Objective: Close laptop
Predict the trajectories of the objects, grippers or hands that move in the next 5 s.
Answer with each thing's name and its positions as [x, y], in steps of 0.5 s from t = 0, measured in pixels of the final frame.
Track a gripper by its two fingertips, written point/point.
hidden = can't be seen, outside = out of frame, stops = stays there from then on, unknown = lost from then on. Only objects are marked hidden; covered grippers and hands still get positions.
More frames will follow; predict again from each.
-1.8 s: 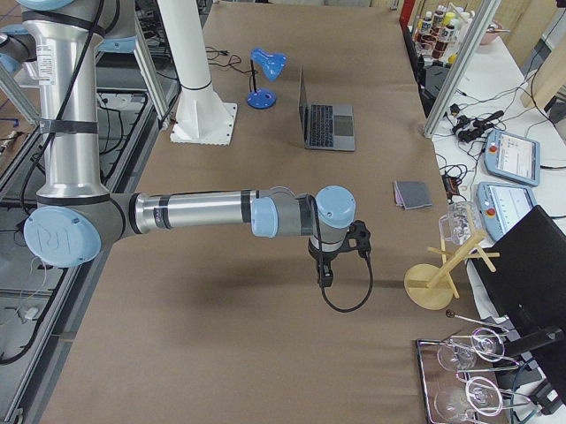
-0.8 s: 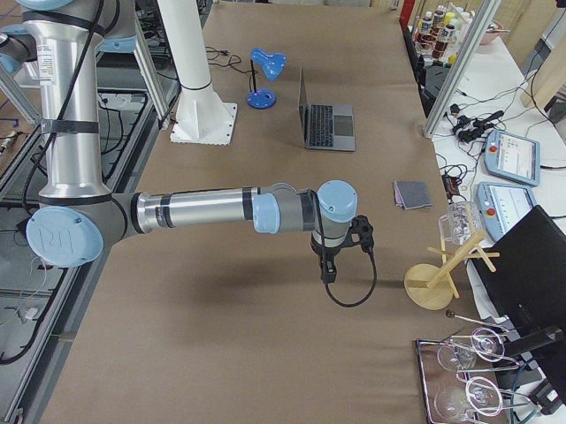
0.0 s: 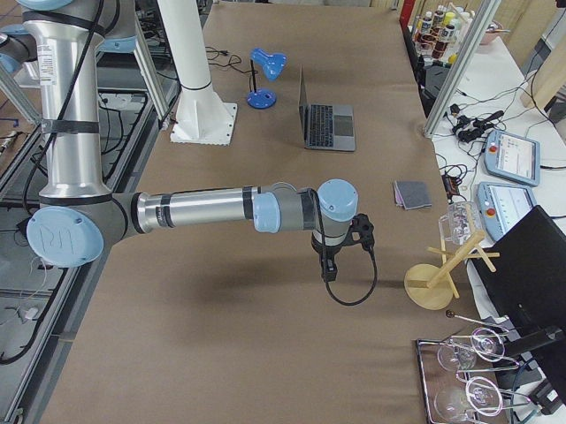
robot's left gripper: outside outside outside [330, 1]/[328, 8] [329, 20]/[328, 26] [315, 46]/[317, 50] [300, 61]/[300, 65] [285, 78]/[285, 82] [281, 86]/[282, 87] [282, 89]/[282, 89] [297, 87]/[297, 87]
robot's right gripper: [319, 245]/[325, 274] [319, 243]/[325, 273] [329, 229]/[338, 257] [337, 197]/[345, 223] [323, 170]/[328, 194] [306, 150]/[309, 172] [283, 133]/[285, 155] [272, 128]/[274, 148] [274, 122]/[275, 134] [282, 115]/[282, 115] [298, 107]/[298, 107]

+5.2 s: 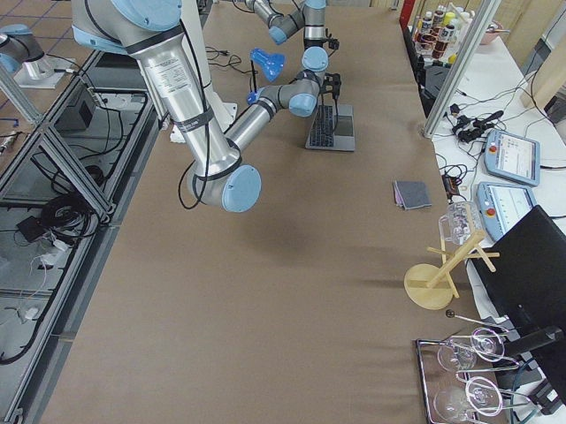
robot's left gripper: [309, 85]/[309, 85] [324, 90]/[324, 90] [329, 96]/[329, 96] [339, 102]/[339, 102] [341, 104]/[341, 104] [342, 103]/[342, 103] [344, 102]/[344, 102] [346, 100]/[346, 100] [353, 90]/[353, 90] [355, 62]/[357, 63] [353, 22]/[356, 27]
robot's right gripper: [307, 105]/[307, 105] [325, 109]/[325, 109] [337, 117]/[337, 117] [342, 123]/[342, 123] [344, 131]/[344, 131] [343, 135]/[343, 135] [342, 137]/[342, 137] [345, 135]/[345, 135] [356, 126]/[356, 129] [368, 137]/[371, 154] [367, 171]/[373, 192]

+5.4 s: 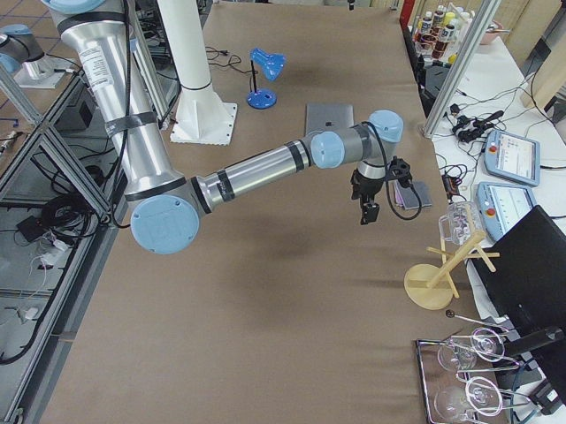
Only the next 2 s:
robot's left gripper: [348, 0]/[349, 8] outside/[337, 1] outside stops
robot's right gripper: [354, 201]/[362, 224] [330, 243]/[339, 270] [303, 269]/[310, 299] [302, 271]/[309, 302] [305, 269]/[313, 300]

